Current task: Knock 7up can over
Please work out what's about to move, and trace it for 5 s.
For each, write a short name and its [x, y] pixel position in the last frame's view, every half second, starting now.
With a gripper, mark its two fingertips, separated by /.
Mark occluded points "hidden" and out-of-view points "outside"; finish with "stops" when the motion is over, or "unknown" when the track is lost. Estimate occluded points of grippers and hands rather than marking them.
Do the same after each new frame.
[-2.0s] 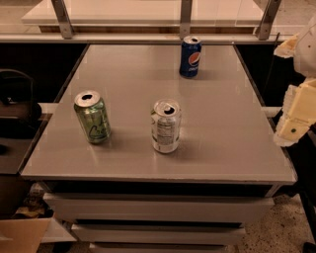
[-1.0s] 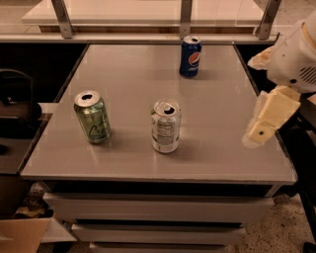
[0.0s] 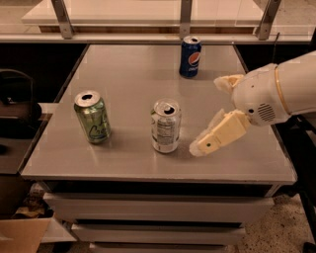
white robot gripper: [194, 150]/[216, 82] [183, 155]/[210, 93] [172, 161]/[203, 103] [169, 160]/[202, 103] [163, 156]/[198, 100] [149, 153]/[186, 97] [141, 152]/[180, 95] [142, 154]/[180, 97] [144, 157]/[181, 99] [146, 143]/[170, 108] [152, 136]/[169, 113]

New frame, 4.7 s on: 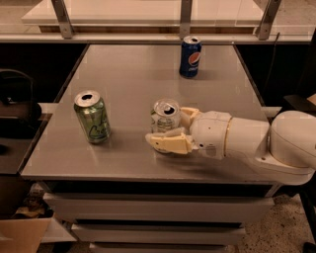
silver 7up can: [165, 126] [168, 126] [173, 125] [178, 125] [181, 125] [180, 122] [176, 114] [175, 108] [184, 105] [195, 104] [202, 108]
white robot gripper: [148, 138]/[167, 113] [153, 135]/[171, 113] [160, 135]/[175, 112] [167, 136]/[180, 110] [170, 137]/[182, 110] [169, 135]/[180, 107] [165, 129]/[176, 100] [165, 126]/[175, 94] [174, 123]/[183, 92] [185, 121]/[193, 93] [193, 125]/[199, 98]

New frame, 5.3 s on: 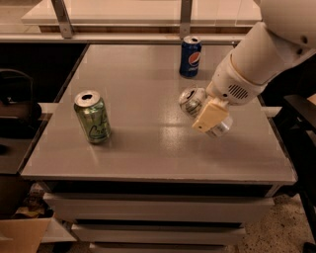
silver 7up can: [205, 112] [204, 117] [202, 121] [201, 124] [199, 126] [197, 129] stops
white robot gripper: [197, 128]/[203, 103] [197, 134]/[202, 108] [195, 138]/[200, 112] [194, 141]/[199, 115] [192, 143]/[198, 117] [191, 146]/[197, 120] [189, 147]/[196, 122] [189, 147]/[196, 122] [190, 147]/[196, 120] [189, 157]/[198, 103] [187, 152]/[196, 95]

